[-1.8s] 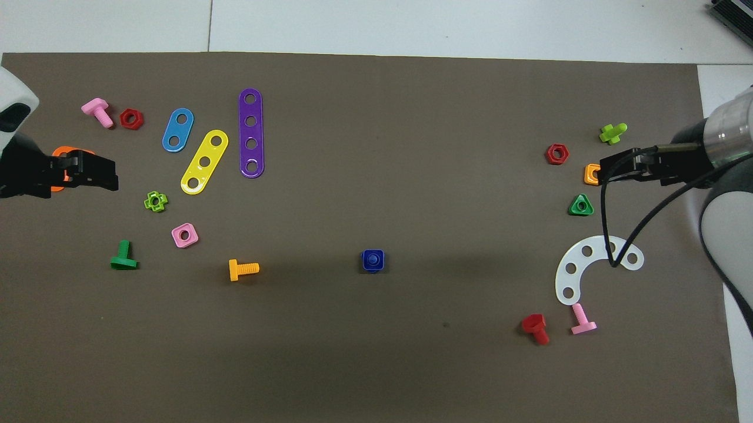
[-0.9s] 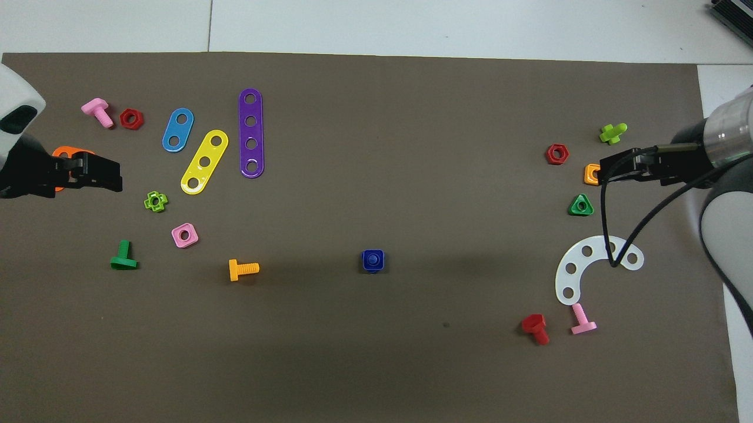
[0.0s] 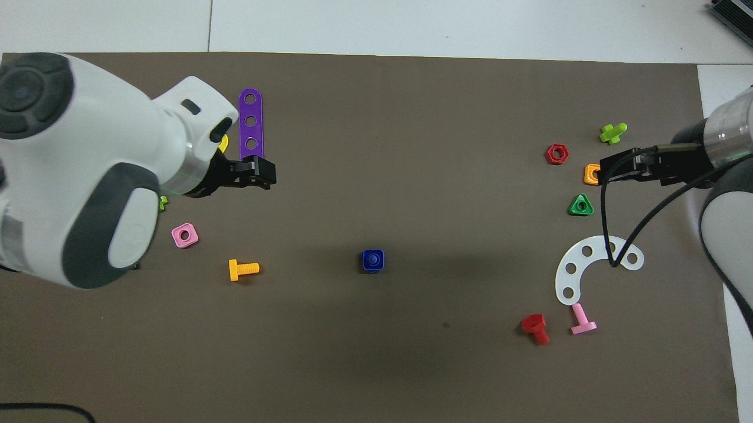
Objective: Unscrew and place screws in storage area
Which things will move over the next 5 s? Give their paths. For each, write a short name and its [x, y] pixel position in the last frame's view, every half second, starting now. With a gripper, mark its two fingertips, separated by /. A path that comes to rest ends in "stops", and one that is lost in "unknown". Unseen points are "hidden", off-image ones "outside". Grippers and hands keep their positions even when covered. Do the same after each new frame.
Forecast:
blue square nut: [373, 260] [373, 260] [373, 260] [373, 260] [373, 260] [373, 260] [373, 257] [363, 240] [307, 203] [240, 189] [235, 204]
robot's left gripper: [300, 180]/[248, 185] [366, 200]/[318, 200] [390, 231]/[349, 227] [393, 247]/[356, 243] [387, 252]/[360, 248] [383, 252]/[363, 249] [381, 250]/[360, 248] [383, 237]/[362, 235] [314, 185]/[292, 186] [245, 177]/[224, 177] [242, 196]/[222, 195]
robot's right gripper: [661, 178]/[602, 178] [661, 178]/[602, 178] [661, 178]/[602, 178] [661, 179]/[602, 179] [661, 180]/[602, 180] [661, 180]/[602, 180] [661, 180]/[602, 180] [661, 180]/[603, 180] [655, 181]/[597, 181] [588, 199]/[532, 198] [486, 230]/[435, 224]

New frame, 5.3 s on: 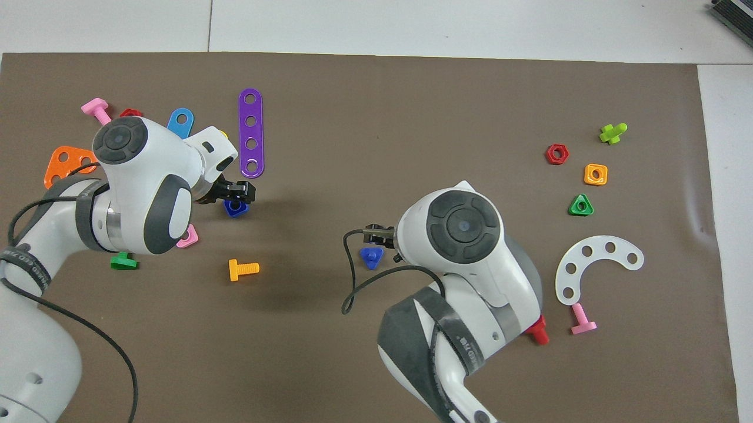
blue screw: [372, 257] [372, 257] hidden hidden hidden hidden [453, 198] [501, 189] [523, 191] stops
robot's left gripper: [245, 196]/[214, 195] [203, 170]/[159, 174] [148, 167]/[97, 171] [121, 158]/[62, 162] [108, 163]/[45, 167] [113, 173]/[51, 177] [109, 168]/[47, 172] [106, 165]/[43, 169] [104, 165]/[41, 169] [102, 165]/[40, 170] [92, 169]/[27, 174]
robot's right gripper: [428, 246]/[381, 239] [399, 250]/[357, 246] [397, 253]/[361, 253] [388, 255]/[358, 256] [385, 256]/[363, 257] [389, 239]/[380, 239] [469, 191]/[461, 191] [518, 186]/[510, 186] [535, 187]/[526, 188] [562, 184]/[521, 185] [596, 179]/[546, 178]

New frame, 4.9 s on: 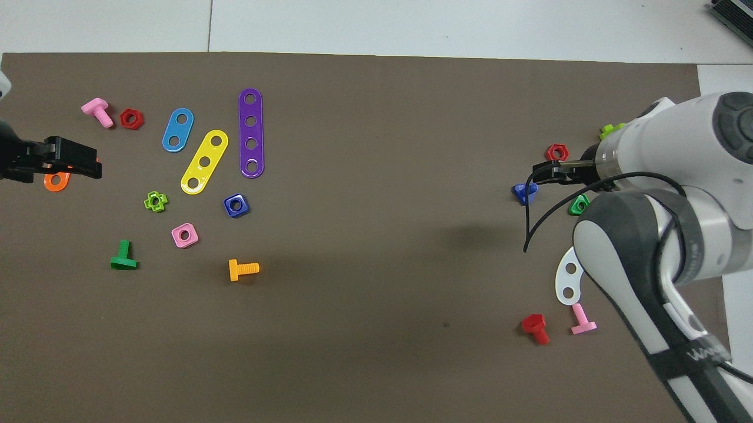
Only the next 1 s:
robot's right gripper: [588, 179]/[539, 178] [644, 174]/[584, 172] [652, 195]/[591, 193]

